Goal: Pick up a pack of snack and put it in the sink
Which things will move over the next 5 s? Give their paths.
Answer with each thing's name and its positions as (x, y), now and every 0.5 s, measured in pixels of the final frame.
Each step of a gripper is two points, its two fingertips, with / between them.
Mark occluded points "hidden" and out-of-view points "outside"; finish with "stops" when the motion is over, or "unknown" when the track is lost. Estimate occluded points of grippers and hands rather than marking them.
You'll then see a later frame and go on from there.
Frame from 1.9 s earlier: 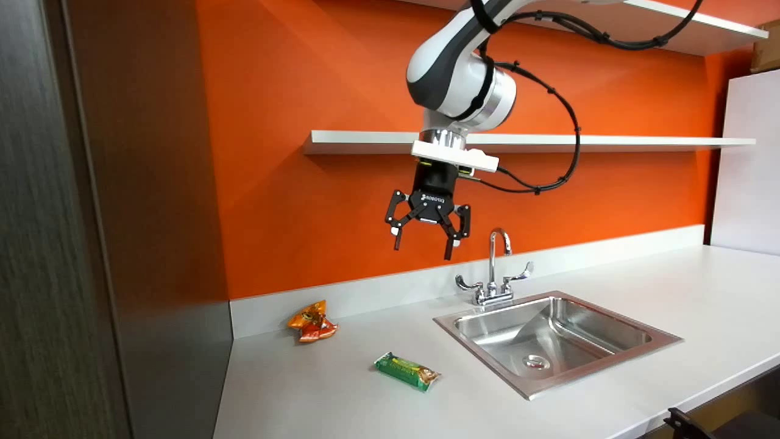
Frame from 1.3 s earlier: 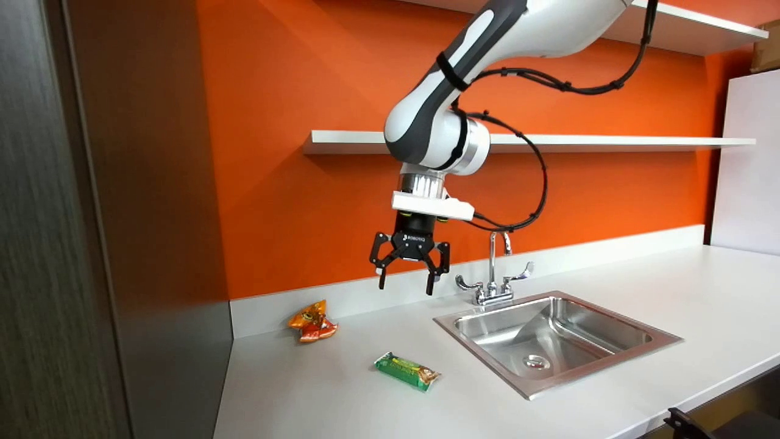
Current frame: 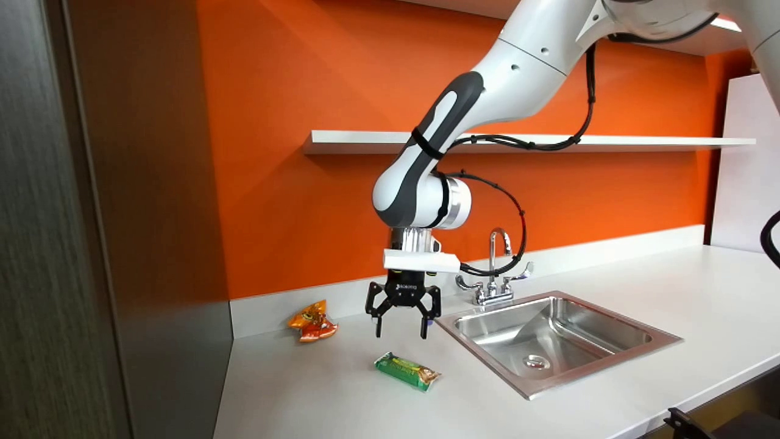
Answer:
gripper: (421, 336)/(380, 336) (424, 337)/(384, 340) (427, 341)/(392, 349) (423, 342)/(391, 355) (418, 342)/(390, 357) (417, 347)/(391, 363) (414, 351)/(389, 368) (415, 354)/(390, 371) (416, 355)/(391, 372) (417, 358)/(393, 375) (414, 364)/(399, 374)

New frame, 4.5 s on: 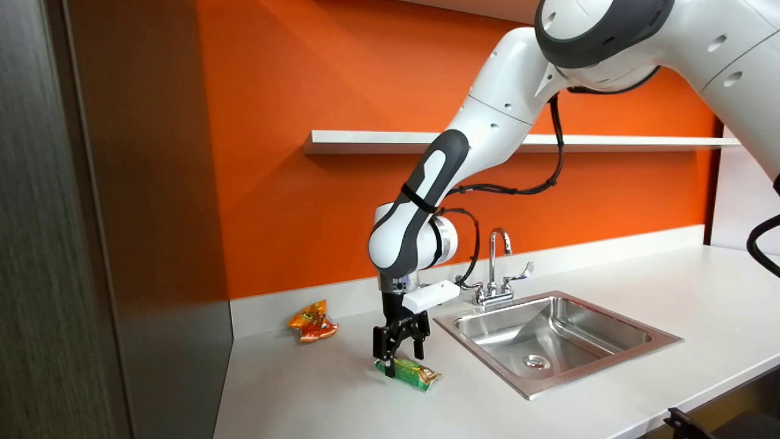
green snack pack: (407, 372) (408, 371) (409, 367) (402, 340) (413, 321) (450, 307) (497, 307) (518, 323) (525, 348) (521, 354) (517, 361)
gripper: (417, 358)/(393, 375) (414, 364)/(399, 374) (411, 361)/(399, 369) (404, 337)/(392, 343) (414, 319)/(402, 323) (458, 308)/(444, 309) (502, 309)/(487, 308) (526, 326)/(511, 324) (531, 348)/(515, 346) (527, 362)/(511, 360) (525, 370)/(509, 369)

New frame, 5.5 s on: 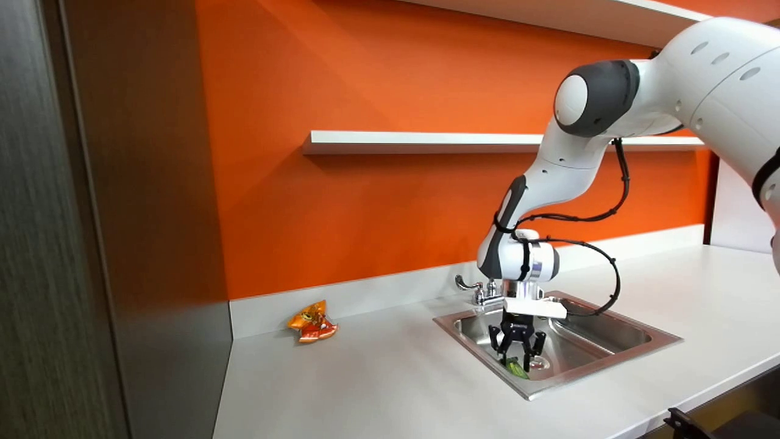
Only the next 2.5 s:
gripper: (526, 371)/(506, 370) (526, 359)/(494, 356) (517, 335)/(485, 332) (522, 324)/(488, 321) (523, 311)/(485, 308) (527, 298)/(487, 295)

